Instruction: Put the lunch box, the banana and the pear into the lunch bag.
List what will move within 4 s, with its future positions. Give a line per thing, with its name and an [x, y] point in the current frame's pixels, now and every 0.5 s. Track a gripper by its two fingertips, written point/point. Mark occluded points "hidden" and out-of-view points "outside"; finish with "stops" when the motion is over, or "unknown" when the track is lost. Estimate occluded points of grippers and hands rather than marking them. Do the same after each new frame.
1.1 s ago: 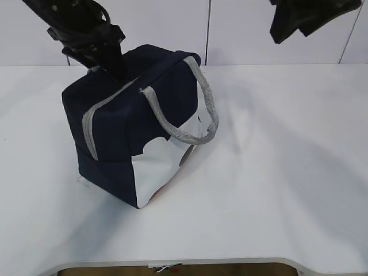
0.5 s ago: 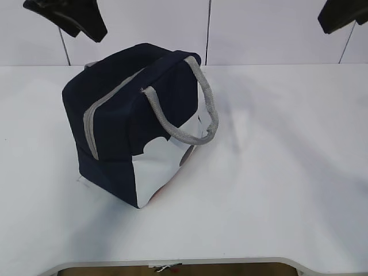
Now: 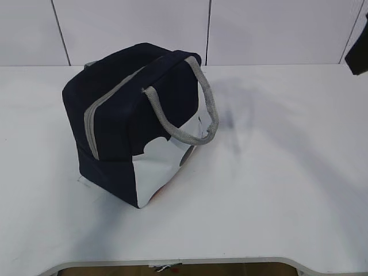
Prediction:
robot's right gripper: [352, 66]/outside outside outside outside stops

